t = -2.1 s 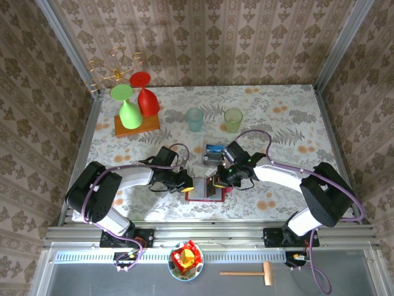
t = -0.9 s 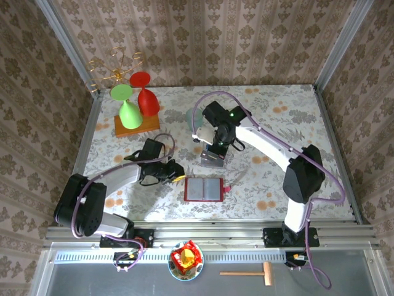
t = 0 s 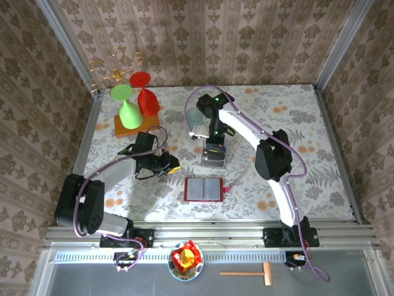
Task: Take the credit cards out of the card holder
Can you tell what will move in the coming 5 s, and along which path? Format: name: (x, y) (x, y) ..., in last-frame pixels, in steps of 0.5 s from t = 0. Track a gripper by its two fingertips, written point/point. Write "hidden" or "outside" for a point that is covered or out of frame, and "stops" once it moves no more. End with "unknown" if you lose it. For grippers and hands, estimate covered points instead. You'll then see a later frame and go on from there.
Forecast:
robot's left gripper: (178, 168)/(180, 166) (178, 168)/(180, 166) (178, 167)/(180, 165) (183, 170)/(185, 169) (187, 176)/(188, 174) (186, 186)/(186, 185) (186, 186)/(186, 186) (185, 188)/(186, 187) (185, 188)/(186, 187) (185, 188)/(186, 187) (188, 182)/(191, 180)
robot's right gripper: (214, 149)/(214, 149) (215, 154)/(215, 154) (214, 149)/(215, 147) (213, 150)/(215, 147) (200, 162)/(203, 161) (200, 176)/(203, 176) (197, 181)/(201, 181) (194, 187)/(201, 188) (196, 188)/(203, 189) (198, 187)/(205, 189) (199, 187)/(205, 189)

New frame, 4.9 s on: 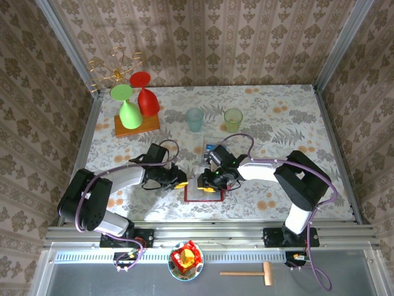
robot's left gripper: (186, 184)/(188, 182) (191, 185)/(195, 182) (193, 185)/(195, 183) (191, 184)/(196, 181) (191, 184)/(196, 181) (196, 183)/(199, 180) (200, 180)/(204, 177) (212, 183)/(218, 180) (212, 182)/(218, 179) (199, 175)/(204, 172) (187, 185)/(192, 182)
robot's right gripper: (199, 187)/(205, 189) (199, 186)/(204, 188) (199, 186)/(204, 188) (201, 187)/(204, 188) (203, 188)/(204, 188) (203, 187)/(205, 188) (209, 180)/(213, 182) (223, 179)/(229, 182) (222, 181)/(228, 183) (210, 182)/(214, 184) (201, 184)/(204, 186)

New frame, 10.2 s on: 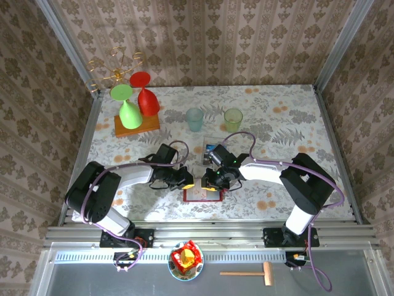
pale pink credit card: (199, 189) (199, 189) (199, 189) (199, 189) (199, 189) (201, 188) (203, 188) (209, 187) (211, 171) (218, 159) (222, 152)
robot's right gripper: (203, 187)/(207, 188) (203, 187)/(207, 188) (203, 187)/(207, 188) (203, 187)/(207, 188) (203, 188)/(205, 189) (201, 187)/(204, 188) (207, 186)/(208, 186) (212, 184)/(213, 185) (213, 168)/(213, 168) (223, 161)/(223, 161) (223, 150)/(223, 150)

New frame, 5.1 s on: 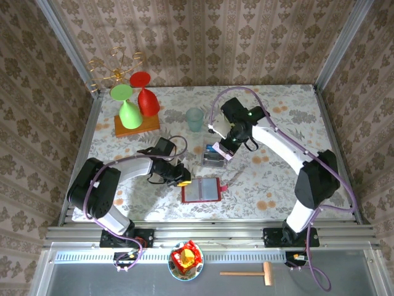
pale pink credit card: (222, 151) (219, 142) (217, 139) (217, 142) (215, 137) (214, 137) (215, 142) (215, 143) (215, 143) (215, 143) hidden
robot's left gripper: (188, 183)/(191, 181) (186, 179)/(189, 178) (184, 178)/(186, 176) stops
robot's right gripper: (224, 149)/(224, 149) (219, 138)/(219, 138) (216, 137)/(216, 137) (217, 138)/(217, 138) (215, 133)/(215, 133) (214, 137)/(214, 137) (214, 142)/(214, 142) (215, 142)/(215, 140) (216, 130)/(217, 126) (211, 140)/(213, 137) (206, 152)/(207, 151)

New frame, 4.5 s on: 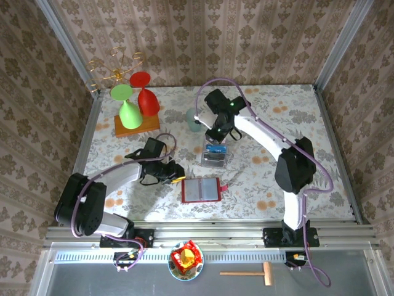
robot's left gripper: (182, 178)/(185, 176) (181, 178)/(184, 176) (184, 180)/(186, 178) (184, 185)/(185, 184) (183, 189)/(183, 189) (183, 190)/(183, 190) (183, 191)/(183, 191) (183, 191)/(183, 191) (183, 190)/(183, 190) (187, 186)/(191, 184) (188, 189)/(193, 186)
robot's right gripper: (211, 140)/(213, 137) (206, 151)/(207, 151) (201, 171)/(203, 171) (197, 179)/(200, 179) (195, 186)/(199, 186) (191, 188)/(196, 188) (192, 190)/(197, 190) (193, 190)/(199, 190) (195, 189)/(201, 190) stops

